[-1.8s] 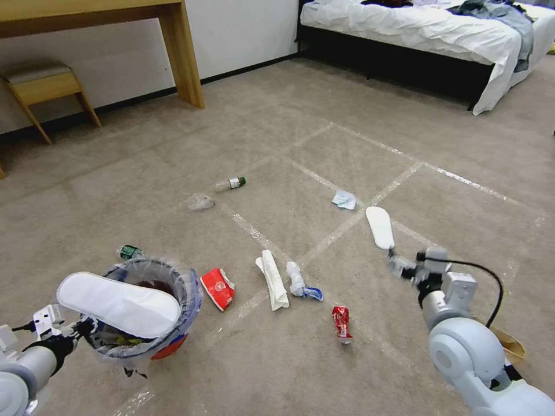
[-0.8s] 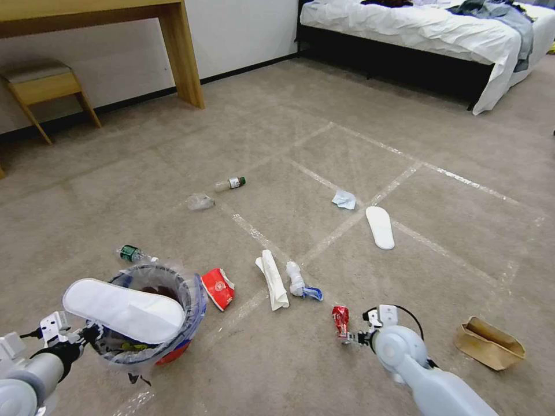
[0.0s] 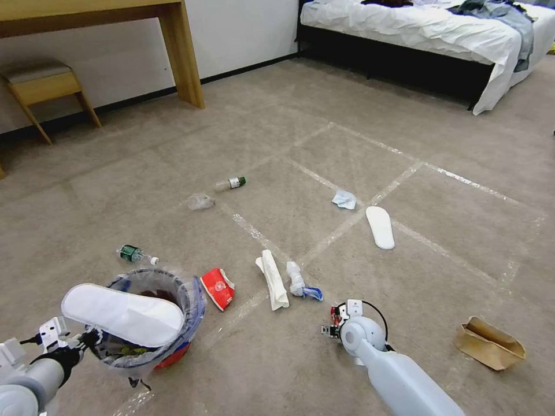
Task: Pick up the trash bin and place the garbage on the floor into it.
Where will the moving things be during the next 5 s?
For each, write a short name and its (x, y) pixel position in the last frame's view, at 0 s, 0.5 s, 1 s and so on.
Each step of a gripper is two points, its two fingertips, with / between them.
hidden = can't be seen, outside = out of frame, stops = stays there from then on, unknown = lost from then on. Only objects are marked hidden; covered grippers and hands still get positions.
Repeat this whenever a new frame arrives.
red trash bin with plastic liner: (148, 320) (150, 319) (154, 321) (159, 315) (165, 309) (168, 308) (166, 308) (164, 308) stops
white slipper: (123, 315) (126, 314) (128, 315) (135, 309) (142, 302) (147, 300) (145, 299) (144, 298) stops
crushed red can: (342, 325) (339, 324) (346, 324) (343, 259) (339, 193) (250, 168) (196, 206) (163, 261) (157, 279) (167, 282) (172, 285)
robot's left gripper: (105, 322)/(105, 322) (108, 321)/(108, 320) (110, 322)/(110, 321) (113, 318)/(114, 318) (125, 307)/(125, 306) (129, 304)/(129, 304) (127, 304)/(127, 303) stops
robot's right gripper: (353, 330)/(326, 327) (350, 333)/(332, 331) (346, 332)/(342, 331) (353, 283)/(348, 283) (324, 190)/(320, 191) (228, 183)/(222, 184) (195, 216)/(189, 219) (171, 268)/(165, 272) (162, 295)/(156, 300) (175, 289)/(170, 293) (175, 295)/(170, 300)

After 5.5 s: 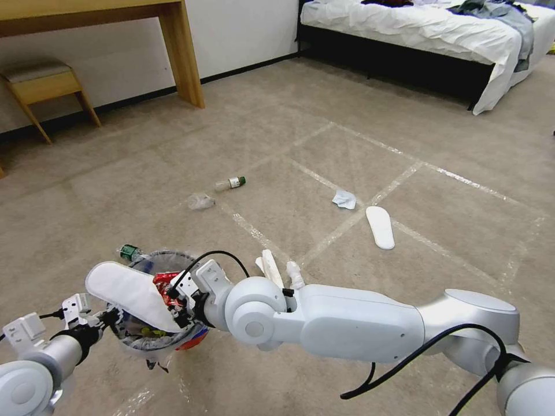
white slipper: (141, 297) (143, 300) (147, 302) (151, 304) (153, 306) (159, 309) (170, 311) (172, 308) (170, 311) (167, 319) (167, 323)
crushed red can: (170, 293) (175, 296) (175, 295) (177, 294) (178, 295) (179, 296) hidden hidden hidden (188, 318) (185, 318)
robot's left gripper: (127, 301)/(127, 301) (130, 303)/(130, 302) (132, 304)/(133, 304) (133, 305)/(134, 304) (133, 305)/(134, 305) (134, 306)/(135, 306) (135, 308)/(135, 307) (137, 309)/(137, 309) (132, 309)/(132, 309) stops
robot's right gripper: (176, 302)/(171, 306) (182, 305)/(177, 309) (182, 304)/(177, 308) (185, 303)/(180, 306) (185, 303)/(181, 307) (187, 305)/(178, 312) (196, 298)/(168, 320) (195, 289)/(160, 316) (187, 277)/(149, 305) (182, 282)/(143, 311) (172, 259)/(128, 285)

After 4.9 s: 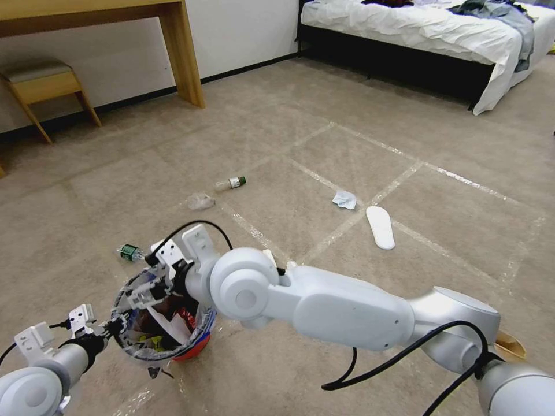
red trash bin with plastic liner: (165, 313) (163, 313) (157, 312) (151, 310) (147, 309) (148, 307) (148, 305) (146, 306) (144, 308) (140, 312) (140, 313)
white slipper: (168, 323) (163, 320) (158, 319) (151, 318) (147, 317) (148, 315) (148, 312) (146, 315) (144, 317) (140, 321) (140, 322)
crushed red can: (186, 318) (183, 317) (178, 316) (172, 314) (169, 313) (170, 310) (170, 308) (168, 310) (167, 312) (165, 315) (164, 316)
robot's left gripper: (130, 312)/(131, 311) (128, 311)/(128, 310) (121, 310)/(122, 309) (119, 306)/(119, 306) (109, 309)/(109, 308) (109, 307)/(110, 307) (110, 304)/(111, 304) (113, 305)/(113, 304) (111, 306)/(111, 305) (102, 314)/(103, 313) (101, 315)/(101, 314)
robot's right gripper: (173, 265)/(129, 291) (181, 198)/(133, 214) (279, 159)/(242, 160) (348, 138)/(312, 140) (429, 151)/(384, 155) (452, 164)/(403, 169) (490, 176)/(433, 175) (434, 200)/(389, 199) (360, 262)/(329, 261) (311, 271)/(284, 277) (312, 277)/(289, 283)

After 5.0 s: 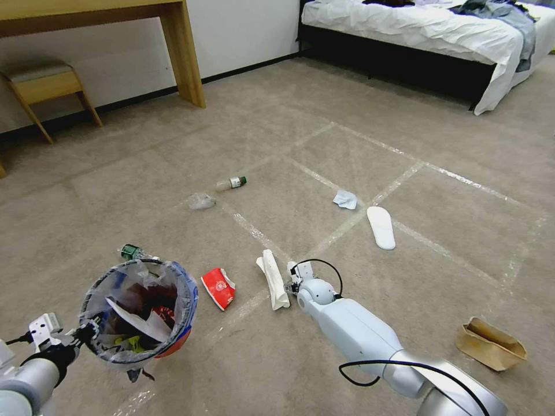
red trash bin with plastic liner: (140, 313) (143, 313) (146, 315) (149, 313) (154, 308) (158, 306) stops
white slipper: (140, 322) (143, 322) (145, 324) (149, 321) (155, 315) stops
crushed red can: (164, 316) (167, 316) (169, 319) (172, 316) (178, 312) (182, 309) (182, 309) hidden hidden hidden hidden
crushed plastic bottle with blue label: (302, 283) (300, 283) (299, 276) (283, 226) (212, 186) (142, 205) (130, 257) (144, 278) (154, 284) (157, 286) (163, 294)
robot's left gripper: (101, 315)/(101, 314) (105, 315)/(105, 314) (107, 317)/(108, 317) (110, 314)/(110, 313) (118, 308)/(118, 307) (122, 305)/(123, 305) stops
robot's right gripper: (312, 277)/(289, 283) (307, 283)/(288, 288) (301, 285)/(297, 286) (288, 239)/(288, 239) (223, 186)/(223, 187) (136, 231)/(136, 231) (140, 271)/(140, 271) (159, 295)/(159, 295) (168, 297)/(168, 297) (173, 293)/(165, 301) (182, 282)/(155, 307)

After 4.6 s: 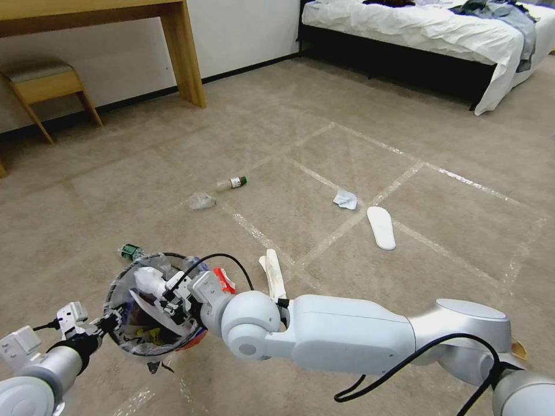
red trash bin with plastic liner: (160, 307) (159, 308) (157, 309) (155, 310) (152, 308) (150, 308) (148, 309) (147, 309) (148, 311) stops
white slipper: (161, 314) (158, 315) (154, 317) (151, 318) (148, 317) (145, 318) (143, 319) stops
crushed plastic bottle with blue label: (158, 286) (164, 296) (171, 305) (176, 313) (173, 312) (171, 313) stops
robot's left gripper: (124, 305)/(124, 305) (124, 307)/(124, 306) (124, 308)/(125, 308) (118, 309)/(118, 309) (115, 309)/(116, 309) (110, 311)/(111, 311) (109, 313)/(109, 312) (110, 312)/(110, 311) (109, 314)/(109, 314) stops
robot's right gripper: (175, 290)/(163, 301) (183, 281)/(153, 308) (180, 259)/(143, 288) (185, 213)/(143, 237) (233, 145)/(188, 154) (363, 126)/(320, 128) (413, 139)/(364, 143) (358, 189)/(320, 190) (302, 253)/(272, 257) (303, 277)/(276, 283) (293, 285)/(267, 290)

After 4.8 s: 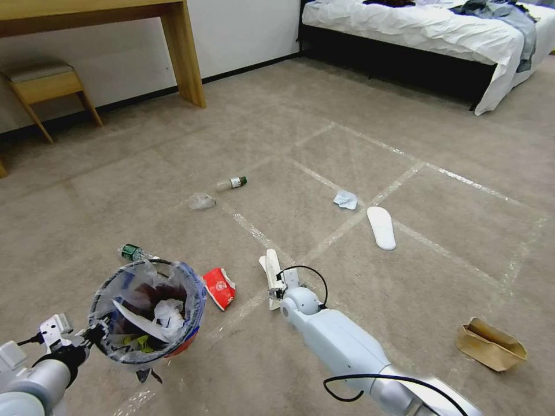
red trash bin with plastic liner: (148, 313) (149, 315) (149, 318) (149, 319) (152, 316) (154, 313) (160, 311) stops
white slipper: (144, 322) (143, 324) (142, 326) (143, 328) (147, 325) (150, 322) (156, 320) (158, 317) stops
crushed red can: hidden hidden hidden hidden (170, 316) (172, 314) (177, 312) (180, 310) hidden hidden hidden
crushed plastic bottle with blue label: (170, 316) (171, 318) (172, 320) (173, 321) (180, 317) (183, 315) (189, 313) (191, 310) hidden hidden hidden
folded white paper: (274, 280) (275, 279) (276, 278) (278, 273) (288, 232) (279, 176) (236, 127) (169, 160) (134, 204) (121, 242) (118, 266)
robot's left gripper: (110, 315)/(110, 315) (107, 318)/(108, 318) (109, 320)/(110, 320) (109, 322)/(110, 321) (114, 317)/(114, 316) (115, 314)/(115, 313) (122, 311)/(123, 310) (126, 308)/(126, 308) (124, 305)/(125, 305) stops
robot's right gripper: (298, 284)/(272, 288) (286, 287)/(265, 291) (282, 291)/(274, 292) (283, 288)/(283, 288) (292, 253)/(292, 253) (287, 208)/(286, 208) (241, 172)/(241, 172) (184, 206)/(183, 206) (157, 264)/(157, 264) (151, 291)/(151, 291) (150, 301)/(150, 301)

